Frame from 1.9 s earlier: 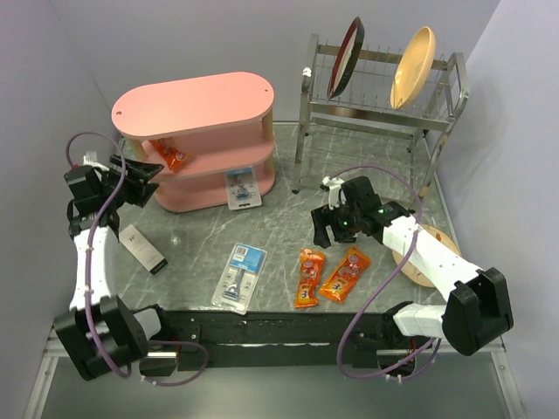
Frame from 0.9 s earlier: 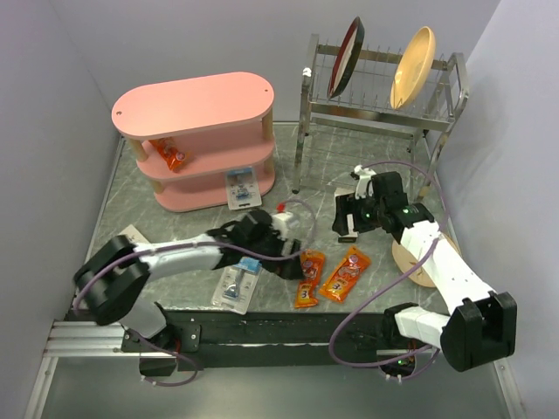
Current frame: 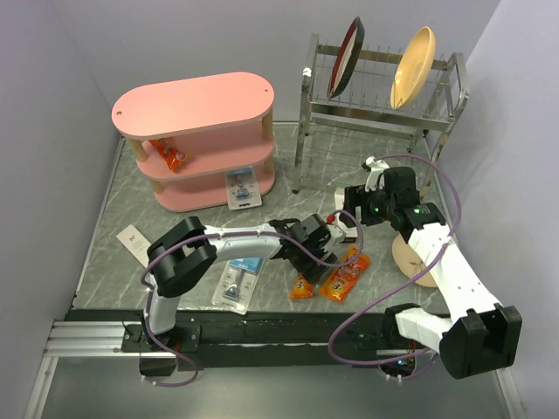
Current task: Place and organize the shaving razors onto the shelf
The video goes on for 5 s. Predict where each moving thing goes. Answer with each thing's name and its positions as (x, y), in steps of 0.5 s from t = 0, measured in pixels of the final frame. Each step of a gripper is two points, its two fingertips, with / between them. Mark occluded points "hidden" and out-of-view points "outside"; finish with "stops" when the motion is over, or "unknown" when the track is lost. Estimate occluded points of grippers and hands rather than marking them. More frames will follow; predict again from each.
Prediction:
orange razor packet: (308, 271) (281, 265) (276, 262) (276, 262) (276, 263) (276, 263) (277, 256) (271, 216) (266, 184) (267, 180) (268, 179)
blue razor blister pack: (239, 278) (231, 276) stops
robot's left gripper: (301, 263)/(316, 280) (284, 250)/(285, 265) (278, 227)/(276, 257) (213, 185)/(238, 203) (178, 185)/(207, 193) (166, 187)/(195, 191) (169, 193)/(197, 195) (199, 219)/(217, 214) (224, 212)/(240, 215) (237, 205)/(254, 207) (247, 206)/(264, 206)
robot's right gripper: (340, 217)/(363, 212) (341, 218)/(365, 211) (320, 246)/(330, 227) (297, 263)/(291, 242) (290, 272)/(282, 252) (287, 274)/(280, 255) (289, 267)/(289, 256) (265, 219)/(266, 217) (266, 199)/(268, 199) (263, 193)/(264, 193) (264, 188)/(265, 188)

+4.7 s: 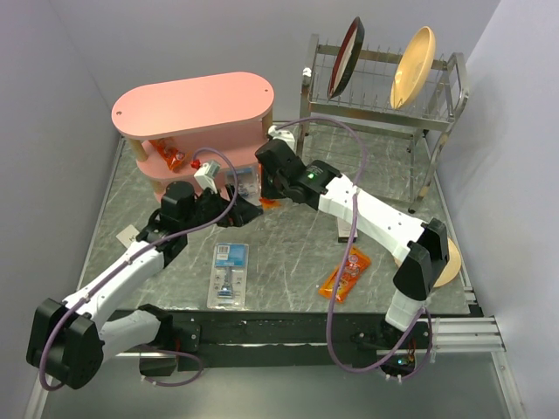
orange razor packet: (267, 180) (268, 179) (266, 177) (260, 173) (223, 157) (219, 155) (213, 155) (211, 153) stops
robot's left gripper: (244, 209)/(261, 210) (252, 203)/(268, 203) (253, 203)/(267, 201) (259, 192)/(259, 192) (229, 179)/(229, 179) (224, 174)/(224, 174) (219, 173)/(219, 173) (219, 170)/(220, 170) (221, 169)/(221, 169) (216, 170)/(223, 164) (213, 177)/(223, 169)
robot's right gripper: (265, 189)/(266, 189) (264, 189)/(265, 189) (263, 189)/(264, 188) (258, 183)/(259, 183) (260, 165)/(285, 160) (262, 178)/(285, 169) (248, 184)/(262, 180) (234, 175)/(246, 181) (230, 169)/(238, 177) (226, 170)/(234, 178) (223, 167)/(227, 172)

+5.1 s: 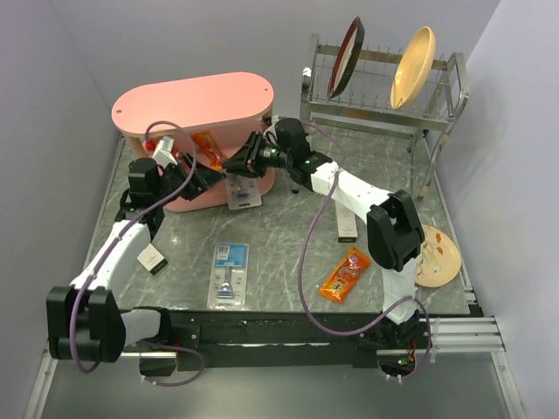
robot's left gripper: (214, 182)/(225, 175) (209, 212)/(222, 218) (181, 195)/(198, 200) (155, 184)/(180, 198) (161, 167)/(182, 179) (172, 162)/(186, 171) (171, 165)/(180, 170) (175, 166)/(175, 166) (170, 165)/(180, 171) (179, 163)/(188, 169) (185, 162)/(185, 162)
robot's right gripper: (222, 166)/(226, 170) (220, 165)/(222, 167) (213, 167)/(216, 170) (238, 166)/(247, 170) (258, 181)/(269, 179) (264, 177)/(275, 177) stops

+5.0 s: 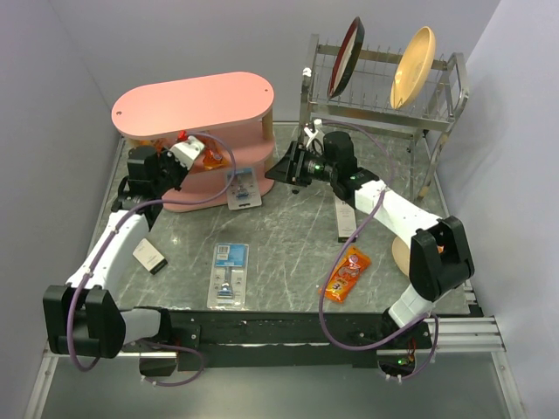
orange razor packet: (345, 274) (345, 274) (345, 274) (345, 274) (345, 274) (345, 274) (345, 275) (347, 274) (338, 248) (302, 186) (279, 154)
robot's left gripper: (185, 163)/(185, 163) (177, 171)/(177, 171) (172, 176)/(172, 176) (168, 174)/(175, 185) (170, 179)/(188, 208) (289, 233)/(285, 268) (269, 219)/(277, 250) (233, 208)/(246, 235) (221, 197)/(237, 224) (204, 216)/(223, 243) (201, 207)/(220, 232)
robot's right gripper: (266, 174)/(277, 177) (266, 174)/(277, 177) (266, 174)/(277, 178) (266, 174)/(277, 178) (288, 178)/(299, 181) (346, 199)/(364, 195) (362, 277)/(352, 254) (358, 272)/(345, 255) (358, 264)/(356, 261) (309, 184)/(309, 184) (281, 161)/(281, 161)

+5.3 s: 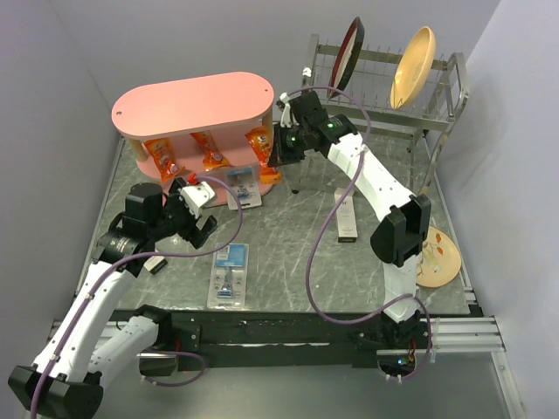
orange razor packet: (264, 155) (251, 149) (250, 147) (248, 149) (246, 150) (245, 150) (246, 148) (246, 143) stops
robot's left gripper: (197, 202)/(217, 226) (199, 207)/(218, 230) (200, 209)/(219, 232) (201, 211)/(220, 233) (200, 211)/(220, 234) (213, 209)/(226, 227) (248, 194)/(248, 194) (249, 166)/(249, 166) (249, 170)/(252, 175) (226, 228)/(244, 250) (230, 250)/(258, 253)
robot's right gripper: (269, 165)/(269, 165) (256, 156)/(256, 156) (252, 155)/(254, 155) (250, 152)/(251, 152) (245, 152)/(254, 151) (259, 140)/(270, 140) (298, 169)/(310, 169) (319, 169)/(330, 171) (322, 168)/(334, 170) (303, 190)/(322, 189) (291, 199)/(310, 195)

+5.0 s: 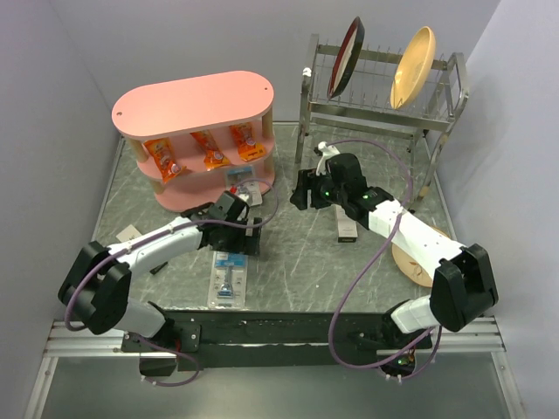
blue razor blister pack: (228, 276) (228, 276) (228, 276) (229, 276) (224, 272) (205, 254) (204, 240) stops
robot's left gripper: (230, 250)/(258, 253) (221, 244)/(250, 245) (214, 252)/(243, 252) (218, 253)/(246, 254) (214, 247)/(240, 247) (190, 229)/(216, 226) (187, 212)/(212, 208) (185, 211)/(214, 208) (198, 229)/(227, 226) (190, 253)/(215, 246) (203, 248)/(214, 245)

